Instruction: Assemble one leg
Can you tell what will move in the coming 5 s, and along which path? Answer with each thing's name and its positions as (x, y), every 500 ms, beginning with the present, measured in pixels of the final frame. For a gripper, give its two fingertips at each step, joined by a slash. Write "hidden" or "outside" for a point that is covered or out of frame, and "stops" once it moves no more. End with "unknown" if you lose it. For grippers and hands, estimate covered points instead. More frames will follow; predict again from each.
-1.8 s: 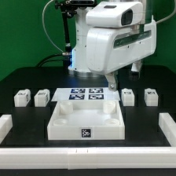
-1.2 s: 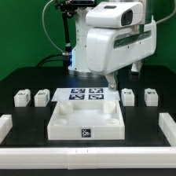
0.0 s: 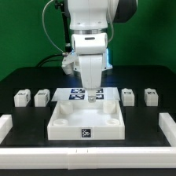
white square tabletop: (87, 119) (87, 119) (86, 121) (86, 121) (96, 125) (119, 131) (129, 134) stops
gripper: (92, 102)/(91, 93) (89, 115)/(89, 105) (89, 111)/(89, 109) (89, 110)/(89, 109) (94, 113)/(94, 112) (120, 120)/(120, 119) (124, 121)/(123, 120) (124, 124)/(122, 116) (125, 126)/(121, 115) (129, 104)/(130, 96) (140, 93)/(155, 87)

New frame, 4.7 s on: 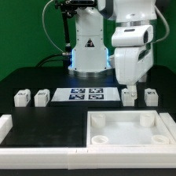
white table leg with tags: (151, 97) (151, 97) (151, 97) (151, 97) (151, 97) (151, 97) (152, 97) (152, 97) (149, 86) (145, 76) (148, 83)
gripper: (136, 97)/(143, 90) (139, 93)/(158, 87) (144, 90)/(170, 87) (141, 89)/(166, 88) (143, 88)/(167, 88) (143, 94)/(167, 95) (144, 96)/(164, 97) (149, 96)/(159, 96) (144, 82)/(155, 81) (140, 73)/(153, 72) (143, 74)/(157, 73)

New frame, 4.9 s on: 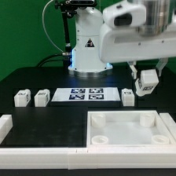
white table leg with tags: (147, 83) (155, 86) (158, 96) (162, 106) (166, 115) (164, 115) (163, 115) (164, 120) stops
gripper: (140, 77)/(154, 76) (147, 78)/(161, 76) (149, 73)/(164, 72) (145, 84)/(161, 83) (155, 106)/(170, 104) (160, 107)/(174, 105) (152, 105)/(167, 103) (154, 111)/(168, 109) (149, 113)/(173, 110) (145, 113)/outside (144, 108)/outside

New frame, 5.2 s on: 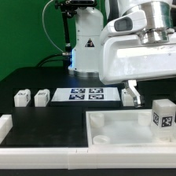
white table leg with tags: (163, 121) (163, 121) (164, 121) (165, 121) (166, 122) (165, 123) (164, 123) (164, 123) (166, 123) (165, 124) (166, 124)
gripper: (144, 105)/outside (149, 109)/outside (151, 117)/outside (157, 114)/(174, 113) (158, 116)/(171, 121) (166, 115)/(173, 122) (157, 110)/outside (148, 117)/outside (158, 116)/(174, 118) (163, 116)/(172, 122) (167, 115)/(174, 123)

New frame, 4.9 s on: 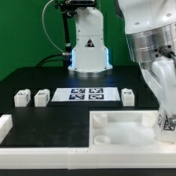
white table leg with tags: (167, 124) (165, 125) (165, 125) stops
gripper: (168, 116)/(173, 122) (157, 113)/outside (150, 118)/outside (160, 118)/outside (162, 117)/(172, 122) (162, 116)/(173, 126) (153, 118)/outside (147, 122)/outside (155, 121)/(172, 121) (158, 118)/(166, 124) (163, 118)/(165, 124)

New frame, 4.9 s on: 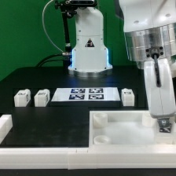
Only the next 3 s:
gripper: (163, 117)/(165, 124) (153, 116)/outside (149, 121)/outside (155, 120)/(173, 121) (159, 117)/(167, 123) (163, 116)/(160, 123) (163, 115)/(160, 124)

